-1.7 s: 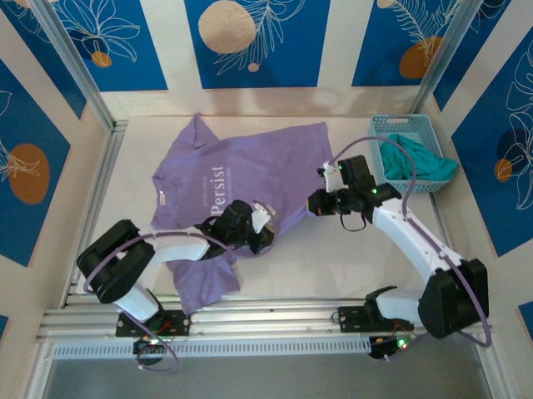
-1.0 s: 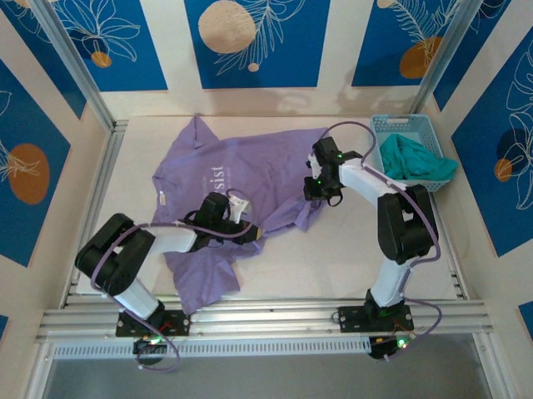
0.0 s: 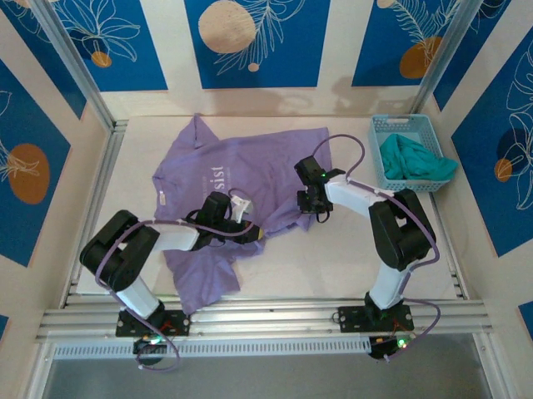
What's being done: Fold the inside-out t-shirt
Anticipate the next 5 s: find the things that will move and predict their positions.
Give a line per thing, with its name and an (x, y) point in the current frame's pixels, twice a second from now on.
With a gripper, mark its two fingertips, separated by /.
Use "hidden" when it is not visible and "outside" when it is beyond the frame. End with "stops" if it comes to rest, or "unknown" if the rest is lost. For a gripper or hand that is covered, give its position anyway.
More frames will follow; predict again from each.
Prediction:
robot's right gripper: (307, 208)/(313, 207) (310, 203)/(310, 203) (296, 203)/(297, 203) (308, 209)/(318, 209) (305, 213)/(318, 212) (312, 211)/(318, 211) (315, 210)/(320, 210) (312, 211)/(318, 211) (316, 214)/(321, 214) (322, 200)/(323, 200) (310, 201)/(310, 201)

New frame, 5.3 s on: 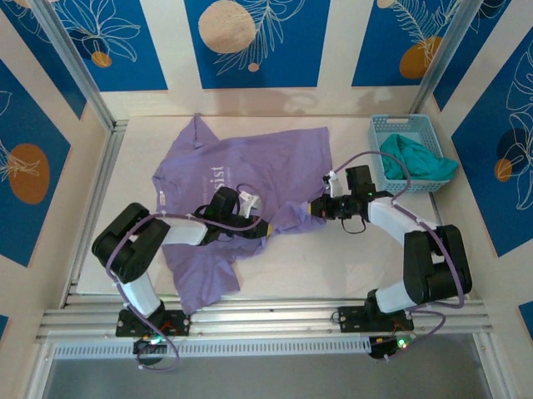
purple t-shirt: (232, 198) (232, 198) (232, 198) (232, 198) (232, 198) (234, 198) (241, 199) (247, 199) (246, 198) (245, 194) (244, 191)
robot's left gripper: (272, 230)/(272, 230) (272, 230)/(272, 230) (272, 230)/(272, 230) (272, 230)/(272, 230) (272, 230)/(272, 230) (271, 231)/(271, 231) (300, 222)/(301, 222) (238, 230)/(252, 232) (212, 210)/(227, 205) (216, 178)/(230, 173) (175, 247)/(193, 241)
robot's right gripper: (309, 209)/(309, 209) (308, 211)/(312, 211) (305, 210)/(310, 211) (306, 215)/(312, 215) (305, 217)/(312, 217) (308, 218)/(310, 218) (345, 188)/(345, 188) (344, 199)/(344, 199) (338, 201)/(339, 202) (336, 202)/(336, 202) (331, 201)/(332, 201)

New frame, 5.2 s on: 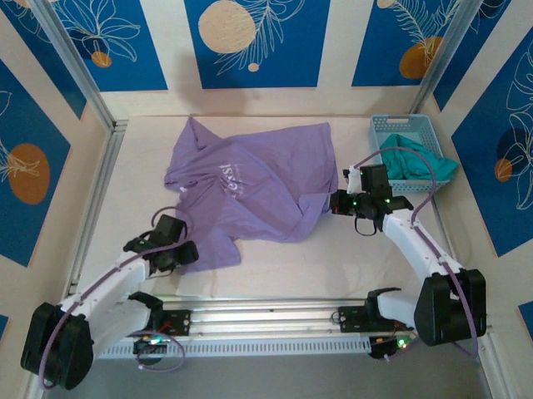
purple t-shirt: (244, 191) (244, 193) (247, 173) (236, 175) (229, 186) (224, 198) (219, 210) (243, 210) (247, 191) (241, 179) (241, 179)
robot's left gripper: (175, 260)/(192, 254) (183, 265)/(183, 264) (175, 194)/(175, 194) (66, 104)/(66, 104) (146, 78)/(146, 78) (71, 88)/(71, 88) outside (149, 52)/(149, 52) (189, 105)/(207, 103) (179, 150)/(200, 141) (169, 214)/(191, 204)
robot's right gripper: (331, 201)/(332, 201) (332, 200)/(332, 200) (343, 180)/(343, 180) (393, 134)/(394, 134) (361, 114)/(362, 114) (398, 117)/(398, 117) (446, 145)/(447, 144) (374, 94)/(374, 94) (328, 119)/(337, 119) (324, 167)/(337, 168) (340, 219)/(353, 224)

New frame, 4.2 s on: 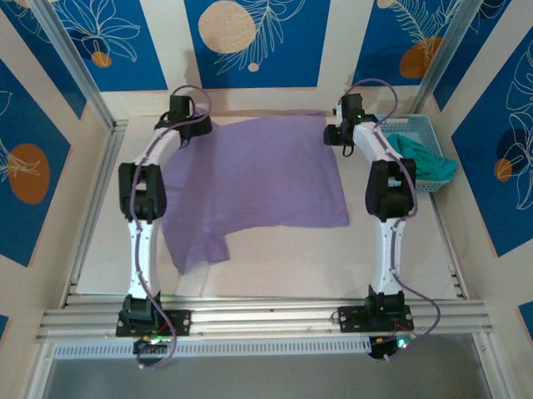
purple t-shirt: (242, 179) (241, 179) (241, 179) (241, 179) (241, 180) (243, 179) (249, 177) (252, 183) (253, 185) (255, 181) (257, 178)
robot's left gripper: (185, 128)/(206, 123) (177, 195)/(198, 185) (166, 230)/(188, 218) (174, 262)/(189, 254) (180, 274)/(192, 269) (181, 271)/(181, 271) (168, 235)/(168, 235) (161, 248)/(161, 248) (168, 230)/(168, 230) (169, 210)/(169, 210) (173, 178)/(174, 178)
robot's right gripper: (327, 138)/(339, 138) (341, 201)/(354, 204) (340, 221)/(350, 225) (351, 218)/(352, 218) (352, 217)/(352, 217) (352, 217)/(353, 218) (363, 212)/(364, 212) (369, 217)/(370, 217) (366, 211)/(366, 211) (360, 199)/(360, 200) (350, 175)/(354, 178)

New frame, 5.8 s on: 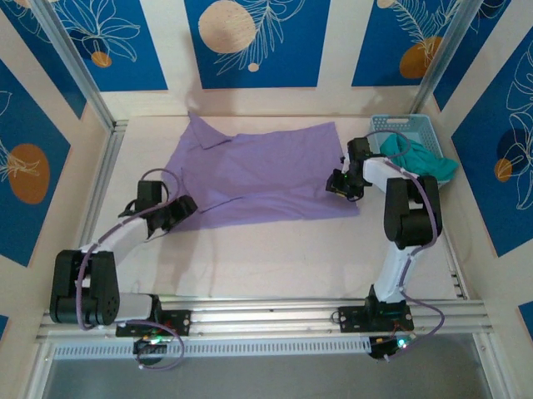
purple t-shirt: (257, 177) (260, 182) (263, 188) stops
robot's left gripper: (180, 216)/(193, 206) (183, 228)/(196, 220) (179, 234)/(193, 225) (179, 233)/(190, 223) (178, 233)/(189, 224) (178, 233)/(189, 223) (176, 233)/(189, 223) (197, 204)/(212, 197) (202, 185)/(216, 179) (196, 180)/(209, 171) (193, 207)/(206, 196)
robot's right gripper: (330, 189)/(338, 192) (344, 197)/(352, 198) (306, 200)/(319, 196) (219, 227)/(224, 214) (211, 225)/(214, 217) (229, 192)/(229, 191) (250, 183)/(260, 181) (327, 194)/(343, 199) (345, 208)/(357, 216) (349, 209)/(358, 217) (337, 206)/(350, 214)

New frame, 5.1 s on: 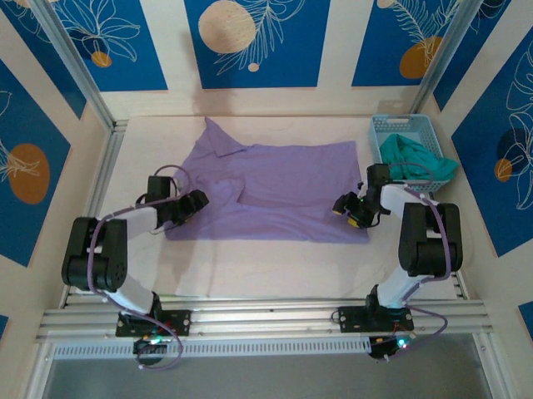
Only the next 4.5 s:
purple t-shirt: (264, 191) (261, 212) (256, 224) (256, 224) (256, 224) (256, 224) (256, 224) (256, 224) (256, 233) (256, 239)
robot's left gripper: (193, 212)/(206, 202) (186, 239)/(200, 228) (174, 224)/(189, 213) (178, 186)/(194, 176) (179, 173)/(195, 163) (184, 154)/(195, 148) (195, 147)/(195, 147) (187, 144)/(187, 144) (165, 171)/(165, 171) (167, 200)/(167, 200)
robot's right gripper: (336, 211)/(348, 220) (340, 225)/(349, 237) (339, 200)/(353, 208) (342, 160)/(355, 165) (341, 162)/(346, 164) (342, 164)/(343, 164) (341, 164)/(342, 164) (343, 162)/(344, 162) (362, 180)/(362, 180) (359, 199)/(359, 199)

